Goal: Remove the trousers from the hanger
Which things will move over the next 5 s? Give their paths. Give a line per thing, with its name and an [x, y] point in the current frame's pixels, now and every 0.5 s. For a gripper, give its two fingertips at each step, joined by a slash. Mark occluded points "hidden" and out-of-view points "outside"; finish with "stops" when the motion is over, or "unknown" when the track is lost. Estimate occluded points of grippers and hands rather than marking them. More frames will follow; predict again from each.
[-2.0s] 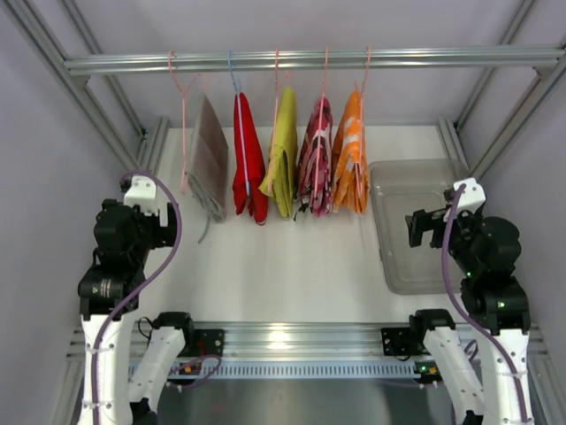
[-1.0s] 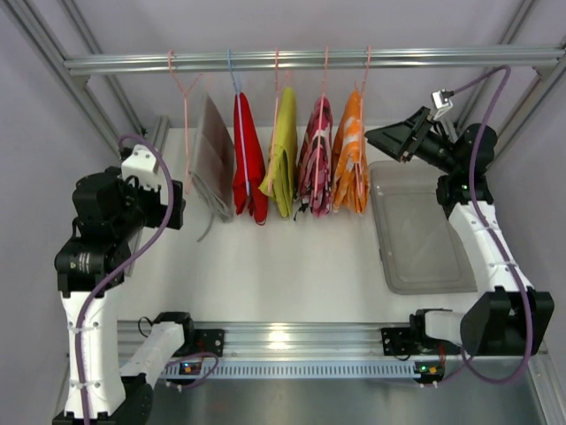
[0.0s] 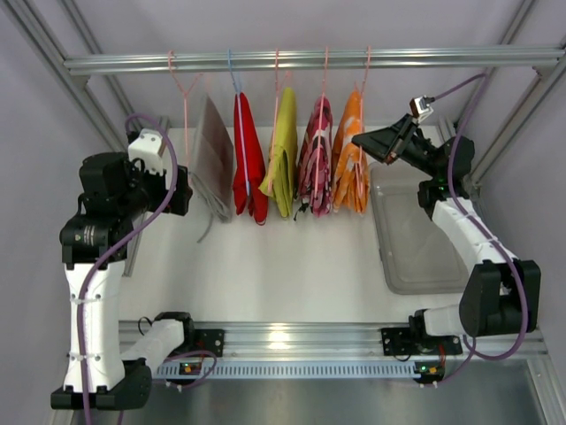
orange tie-dye trousers: [350, 158] [348, 164] [349, 163] [352, 167] [357, 174] [354, 168] [349, 154] [353, 163] [353, 184] [357, 184] [354, 175]
pink wire hanger: [361, 127] [356, 130] [354, 130] [360, 124] [369, 126] [368, 121] [363, 118] [371, 142] [372, 161] [373, 166] [371, 166]
robot's left gripper: [154, 183]/[191, 191] [158, 181]/[194, 189] [160, 180]/[195, 187] [166, 162]/[201, 170] [197, 139]/[223, 152] [210, 128]/[231, 140] [210, 129]/[231, 143] [263, 131]/[270, 140] [356, 160]/[357, 167] [388, 161]/[390, 160] [399, 162]/[399, 161]
robot's right gripper: [353, 137]/[352, 139] [348, 135]/[347, 137] [344, 137]/[343, 137] [352, 130]/[352, 131] [363, 135]/[363, 135] [362, 134]/[362, 135] [360, 130]/[359, 131] [371, 169]/[370, 168] [370, 183]/[369, 183] [369, 185]/[369, 185] [369, 189]/[369, 189]

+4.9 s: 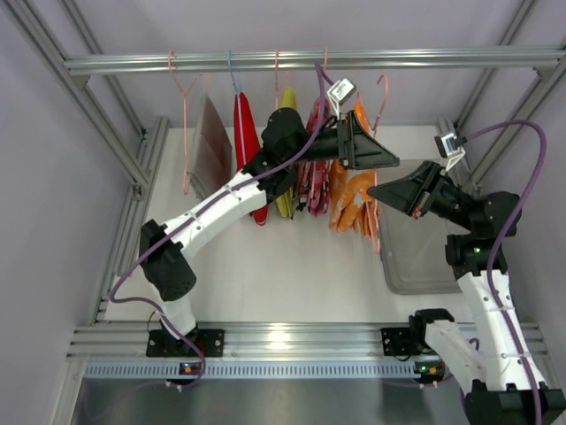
orange tie-dye trousers: [354, 174] [354, 179] [349, 174] [352, 163] [352, 162] [353, 162] [352, 160] [354, 160] [377, 170] [415, 170] [453, 140]
pink wire hanger: [372, 166] [366, 170] [363, 161] [365, 146] [365, 137] [366, 136] [368, 136] [370, 136] [371, 156] [366, 171] [362, 180]
robot's left gripper: [399, 161]/[400, 160] [391, 165]/[391, 165] [386, 156]/[386, 156] [389, 138]/[389, 138] [390, 127]/[390, 127] [390, 125]/[390, 125] [393, 125]/[393, 125] [395, 126]/[395, 126] [393, 156]/[393, 156] [383, 177]/[383, 177] [377, 192]/[377, 192]
robot's right gripper: [369, 188]/[369, 188] [368, 191]/[368, 190] [375, 192]/[386, 181] [381, 225]/[401, 213] [373, 236]/[391, 221] [364, 230]/[381, 212] [359, 212]/[376, 200] [365, 194]/[376, 186] [393, 175]/[395, 174] [449, 141]/[451, 140] [518, 82]/[521, 81]

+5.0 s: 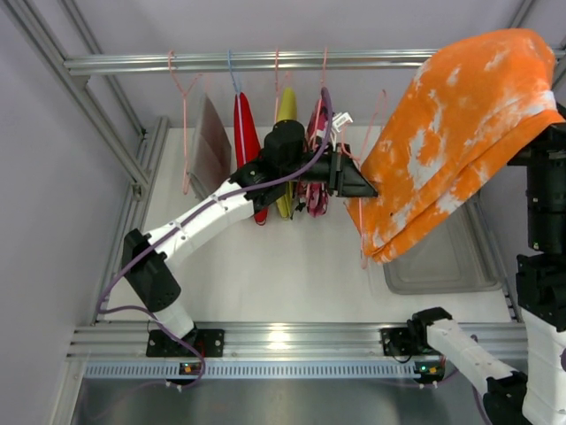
orange tie-dye trousers: [455, 138] [511, 201] [482, 217] [478, 219] [462, 218] [426, 220] [414, 237] stops
pink wire hanger: [362, 181] [363, 181] [357, 178] [356, 174] [354, 169] [346, 161] [348, 163] [359, 185] [362, 170] [370, 174] [378, 181]
robot's left gripper: [377, 193]/[377, 193] [376, 195]/[376, 195] [371, 187]/[371, 187] [369, 181]/[369, 181] [369, 175]/[369, 175] [361, 164]/[362, 164] [361, 168]/[361, 168] [370, 198]/[370, 198] [378, 189]/[378, 189] [389, 181]/[390, 181] [368, 186]/[391, 197]
robot's right gripper: [524, 78]/[527, 78] outside [534, 147]/[537, 147] [538, 157]/[541, 157] [502, 162]/[504, 162] [455, 167]/[456, 166] [423, 227]/[445, 204] [405, 226]/[426, 212] [369, 218]/[379, 206] [361, 203]/[362, 202] [376, 205]/[377, 204]

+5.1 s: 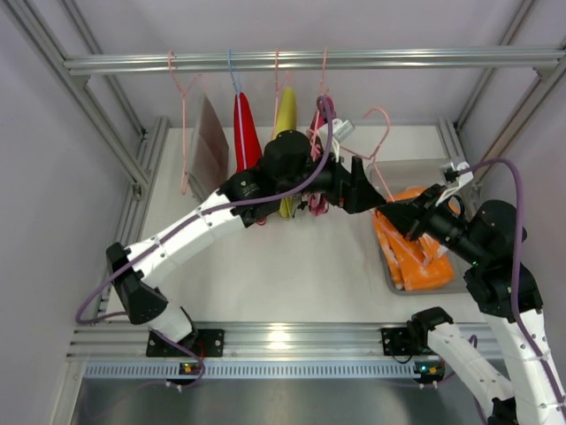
pink wire hanger: [378, 182] [411, 177] [464, 141] [460, 117] [495, 110] [516, 115] [518, 112] [495, 112] [504, 113] stops
robot's left gripper: [363, 187]/[385, 200] [332, 173]/[352, 201] [298, 130]/[323, 146] [278, 121]/[304, 135] [271, 123]/[298, 135] [270, 127]/[296, 137] [269, 128]/[295, 137] [270, 137]/[294, 145] [250, 127]/[272, 130] [236, 130]/[258, 130] [235, 129]/[256, 129]
robot's right gripper: [379, 204]/[380, 203] [417, 199]/[418, 199] [460, 161]/[462, 161] [453, 125]/[455, 125] [500, 124]/[501, 124] [516, 135]/[517, 135] [517, 133]/[518, 133] [493, 134]/[533, 128] [395, 148]/[419, 137] [320, 144]/[326, 147] [294, 141]/[298, 148]

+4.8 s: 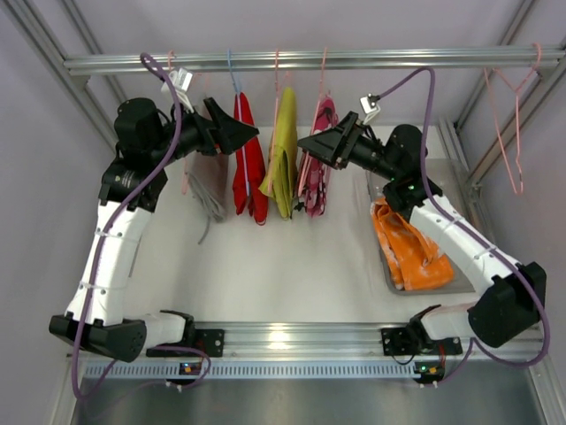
pink wire hanger: [509, 113] [500, 113] [497, 113] [502, 113] [495, 113] [500, 113] [507, 113] [504, 113] stops
pink camouflage trousers: [317, 159] [317, 162] [320, 147] [330, 138] [336, 152] [337, 157] [338, 162] [342, 167] [342, 170] [334, 177] [328, 176]
pink wire hanger: [315, 126] [316, 127] [322, 119] [332, 117] [348, 139] [352, 149] [355, 159] [357, 167] [355, 171] [348, 170] [341, 154]
robot's left gripper: [235, 130]/[257, 129] [238, 134]/[258, 132] [242, 130]/[261, 129] [251, 128]/[266, 128] [304, 141]/[310, 143] [358, 165]/[362, 164] [352, 170]/[356, 168] [356, 160]/[356, 161] [371, 167]/[373, 165] [366, 165]/[366, 165] [357, 151]/[357, 151]
robot's right gripper: [298, 142]/[303, 148] [295, 142]/[295, 143] [299, 139]/[299, 139] [313, 139]/[314, 139] [326, 162]/[326, 162] [339, 185]/[340, 185] [339, 186]/[339, 186] [336, 193]/[337, 193] [336, 196]/[336, 196] [341, 195]/[348, 185] [362, 216]/[389, 194]

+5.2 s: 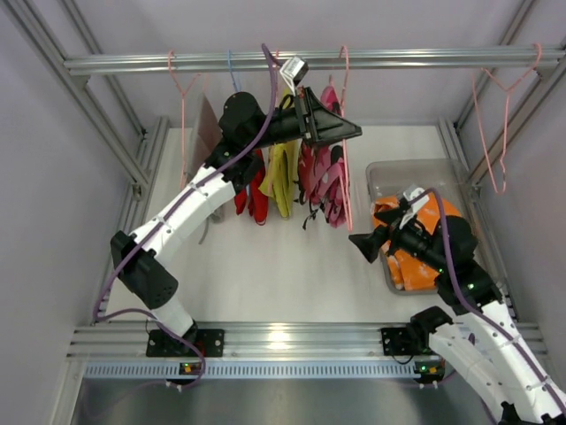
pink camouflage trousers: [325, 161] [332, 154] [334, 152] [336, 149] [342, 149] [385, 156] [414, 144] [484, 167] [526, 260] [487, 242] [473, 220]
pink wire hanger: [342, 142] [350, 136] [352, 135] [350, 135] [346, 141] [348, 173] [344, 186] [347, 184] [346, 184] [346, 183] [348, 180]
robot's left gripper: [361, 128]/[361, 128] [368, 120]/[368, 120] [370, 122]/[370, 122] [370, 120]/[370, 120] [364, 133]/[364, 133] [359, 168]/[359, 168] [356, 184]/[356, 184] [356, 186]/[356, 186] [355, 188]/[355, 188] [356, 185]/[356, 185] [356, 182]/[356, 182]
robot's right gripper: [350, 235]/[375, 214] [343, 227]/[366, 207] [335, 212]/[361, 197] [356, 190]/[370, 185] [375, 162]/[376, 162] [411, 119]/[413, 118] [472, 85]/[474, 84] outside outside outside [517, 164]/[520, 163]

